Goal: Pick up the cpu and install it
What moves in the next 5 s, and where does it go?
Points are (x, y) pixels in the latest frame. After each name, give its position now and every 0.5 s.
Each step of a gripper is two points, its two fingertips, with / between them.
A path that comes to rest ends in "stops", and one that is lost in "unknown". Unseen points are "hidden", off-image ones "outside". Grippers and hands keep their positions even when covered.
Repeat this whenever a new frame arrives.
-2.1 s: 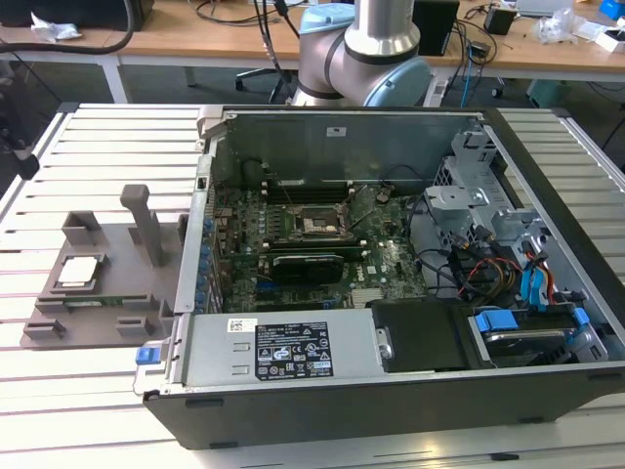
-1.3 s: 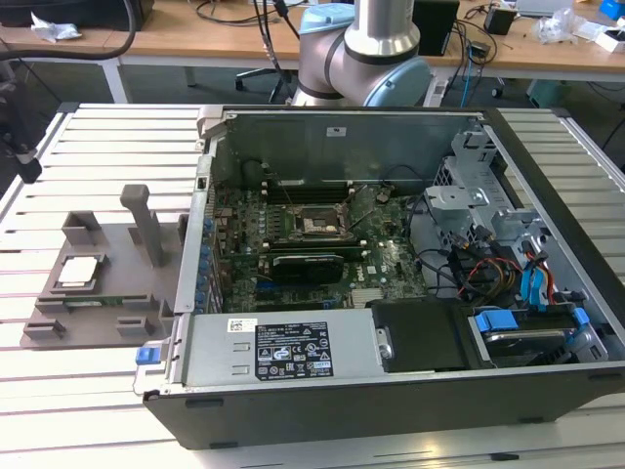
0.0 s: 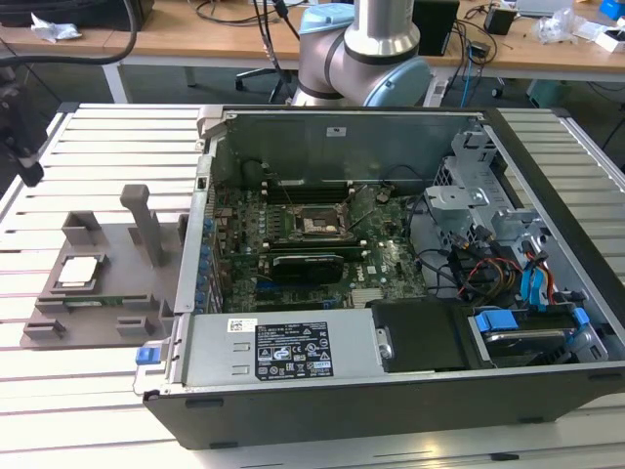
gripper: (39, 187)/outside (40, 189)/outside (41, 192)/outside (43, 194)/outside (44, 196)/outside (45, 198)/outside (47, 201)/outside (48, 202)/outside (49, 204)/outside (50, 206)/outside (52, 208)/outside

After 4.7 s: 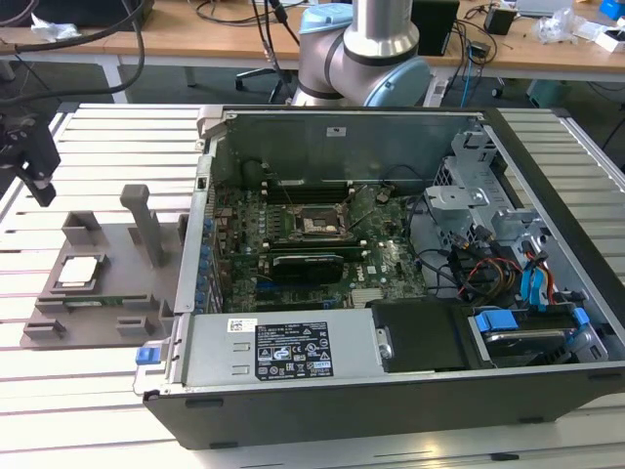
gripper: (51, 207)/outside (52, 209)/outside (55, 213)/outside (56, 215)/outside (57, 217)/(1, 216) (59, 220)/(3, 219) (60, 221)/(4, 221) (61, 223)/(6, 222) (62, 225)/(7, 224) stops

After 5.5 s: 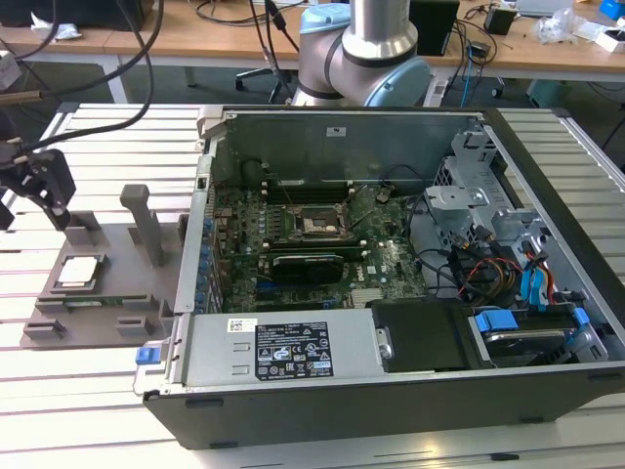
gripper: (65, 230)/(11, 229) (66, 232)/(12, 231) (67, 233)/(14, 233) (68, 235)/(15, 234) (69, 236)/(16, 235) (70, 238)/(17, 237) (71, 239)/(19, 239) (72, 241)/(20, 240) stops

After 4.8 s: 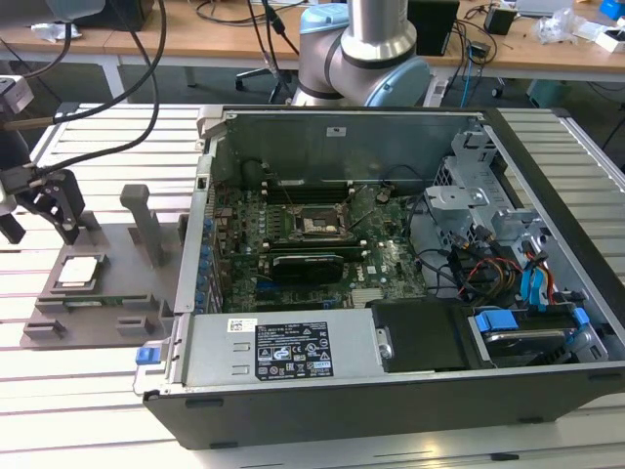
gripper: (74, 244)/(22, 243) (75, 245)/(23, 245) (75, 246)/(24, 246) (76, 248)/(25, 247) (77, 249)/(26, 248) (78, 250)/(27, 249) (78, 251)/(28, 250) (79, 252)/(29, 252) (80, 254)/(30, 253) (81, 256)/(32, 256) (82, 258)/(33, 258)

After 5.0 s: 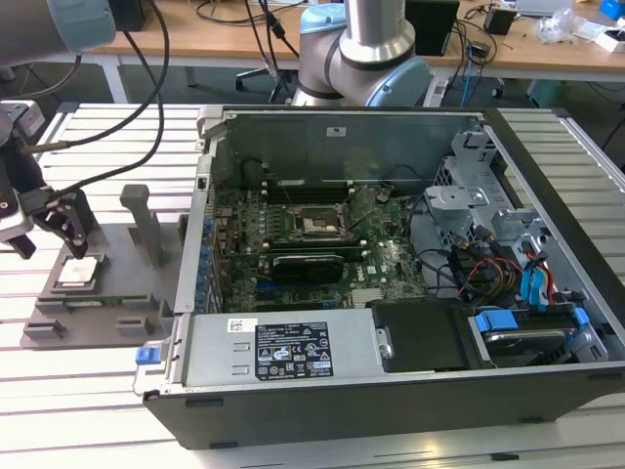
gripper: (82, 258)/(33, 258) (85, 260)/(35, 262) (90, 263)/(40, 266) (95, 267)/(46, 270) (99, 269)/(51, 272) (100, 270)/(52, 273) (101, 272)/(54, 275) stops

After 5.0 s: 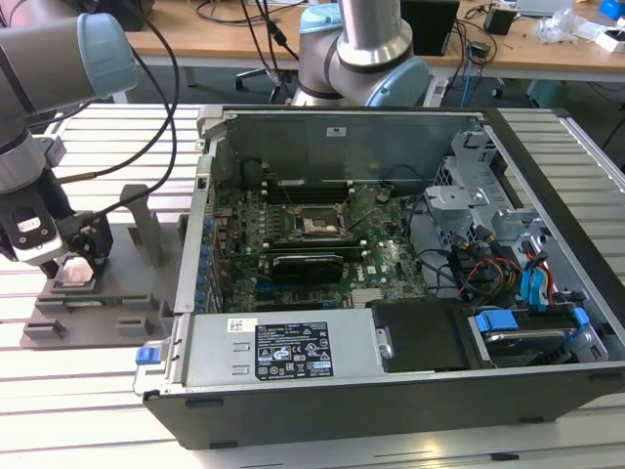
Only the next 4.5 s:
silver square CPU: (78, 270) (77, 270) (77, 270) (77, 270) (77, 270) (76, 269) (75, 267) (73, 265) (71, 263) (69, 261)
gripper: (102, 275)/(55, 278) (96, 277)/(62, 279) (96, 277)/(62, 279) (96, 277)/(63, 279) (96, 277)/(63, 279) (96, 276)/(62, 278) (95, 274)/(60, 276) (93, 271)/(59, 273) stops

